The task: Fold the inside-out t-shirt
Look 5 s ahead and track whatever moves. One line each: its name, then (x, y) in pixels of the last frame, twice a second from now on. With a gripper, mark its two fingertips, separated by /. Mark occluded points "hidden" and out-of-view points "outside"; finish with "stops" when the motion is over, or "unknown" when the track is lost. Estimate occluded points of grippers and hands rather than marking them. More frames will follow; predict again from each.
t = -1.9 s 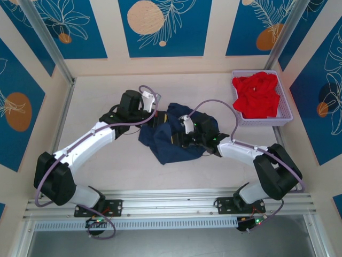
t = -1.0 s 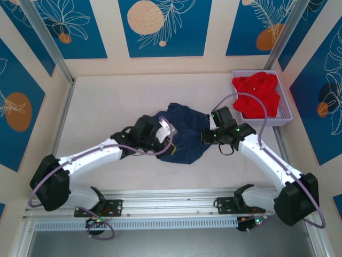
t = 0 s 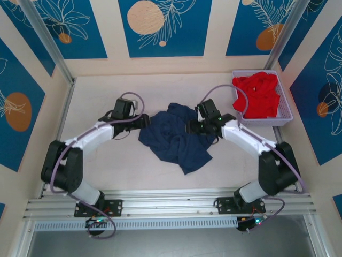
navy blue t-shirt: (180, 136) (180, 133) (178, 118) (178, 122) (179, 124) (180, 124) (177, 123) (177, 131) (176, 136) stops
robot's left gripper: (138, 123)/(148, 121) (147, 131)/(153, 129) (149, 100)/(149, 100) (151, 130)/(159, 133) (150, 140)/(160, 143) (163, 145)/(172, 150) (170, 139)/(170, 139) (167, 132)/(167, 132) (170, 138)/(170, 138) (170, 138)/(170, 138) (151, 125)/(157, 128)
robot's right gripper: (190, 128)/(200, 128) (180, 111)/(190, 110) (192, 86)/(192, 86) (205, 129)/(214, 129) (180, 145)/(189, 142) (183, 142)/(183, 142) (186, 133)/(186, 133) (188, 130)/(188, 130) (190, 139)/(196, 136) (177, 142)/(183, 137) (173, 136)/(173, 136)

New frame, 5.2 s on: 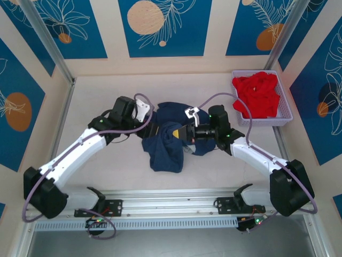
robot's left gripper: (150, 126)/(157, 129) (163, 135)/(168, 138) (174, 130)/(174, 130) (172, 132)/(172, 132) (171, 134)/(171, 134) (171, 134)/(171, 134) (171, 134)/(171, 134) (165, 128)/(165, 128) (160, 124)/(160, 124) (162, 130)/(163, 130) (163, 124)/(170, 132)
robot's right gripper: (174, 132)/(174, 132) (176, 130)/(177, 130) (183, 129)/(183, 129) (185, 129)/(186, 128) (190, 132)/(195, 130) (181, 140)/(184, 138) (177, 133)/(181, 132) (186, 125)/(186, 125) (184, 126)/(184, 126) (185, 119)/(185, 119) (185, 124)/(185, 124)

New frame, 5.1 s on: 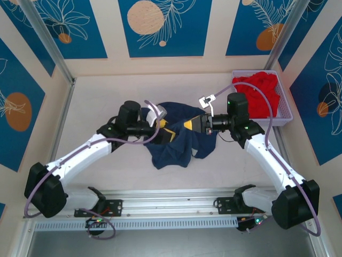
robot's left gripper: (168, 125)/(174, 134) (181, 130)/(181, 130) (175, 125)/(175, 126) (175, 125)/(175, 125) (174, 126)/(174, 126) (172, 127)/(173, 128) (163, 125)/(171, 132) (171, 132)/(175, 136) (175, 127)/(175, 127) stops
robot's right gripper: (185, 124)/(185, 124) (190, 122)/(190, 122) (195, 124)/(197, 124) (185, 128)/(191, 123) (185, 123)/(187, 121) (188, 117)/(188, 117) (185, 117)/(185, 117) (185, 117)/(185, 117) (193, 118)/(195, 117) (191, 125)/(194, 123) (177, 125)/(180, 122)

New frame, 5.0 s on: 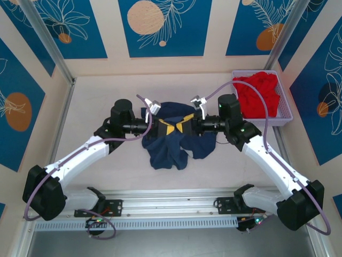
robot's left gripper: (173, 128)/(173, 128) (173, 128)/(173, 128) (172, 128)/(172, 128) (172, 129)/(172, 129) (172, 130)/(172, 130) (172, 132)/(172, 132) (172, 132)/(172, 132) (170, 128)/(170, 128) (169, 125)/(169, 125) (167, 124)/(167, 125) (154, 123)/(161, 125)
robot's right gripper: (177, 125)/(180, 122) (174, 121)/(177, 119) (174, 126)/(176, 124) (176, 124)/(176, 124) (180, 120)/(180, 120) (183, 125)/(185, 123) (175, 135)/(179, 131) (177, 137)/(179, 136) (177, 135)/(180, 131) (174, 134)/(174, 134) (172, 131)/(172, 131)

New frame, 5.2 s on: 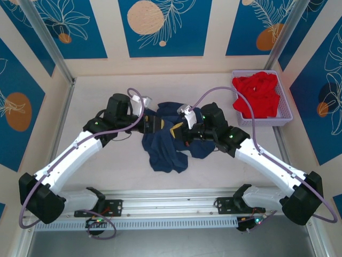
robot's left gripper: (156, 122)/(163, 123) (162, 129)/(169, 132) (170, 126)/(171, 127) (167, 127)/(167, 127) (167, 128)/(167, 128) (166, 128)/(166, 129) (157, 129)/(163, 134) (165, 121)/(176, 131) (169, 125)/(171, 127) (170, 129)/(170, 129) (171, 125)/(171, 125)
robot's right gripper: (171, 130)/(172, 130) (170, 126)/(170, 126) (171, 124)/(171, 123) (178, 120)/(183, 118) (177, 124)/(183, 119) (180, 123)/(181, 123) (179, 121)/(179, 121) (178, 121)/(178, 121) (179, 121)/(179, 121) (181, 118)/(182, 118) (184, 124)/(188, 121)

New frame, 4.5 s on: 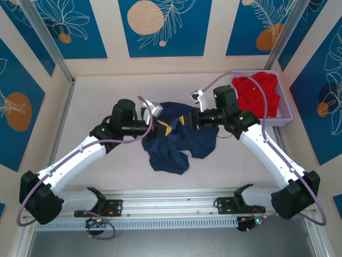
robot's left gripper: (170, 128)/(170, 128) (171, 125)/(171, 125) (171, 124)/(171, 124) (171, 124)/(171, 124) (165, 127)/(168, 131) (165, 124)/(171, 133) (172, 129)/(172, 130) (164, 125)/(164, 125) (164, 125)/(164, 125) (162, 128)/(162, 128) (161, 142)/(161, 142)
robot's right gripper: (181, 119)/(182, 118) (184, 124)/(188, 121) (176, 127)/(178, 123) (173, 124)/(174, 123) (173, 123)/(173, 122) (173, 122)/(173, 122) (173, 122)/(173, 122) (182, 128)/(186, 125) (182, 131)/(187, 129) (183, 130)/(183, 130) (187, 134)/(187, 134)

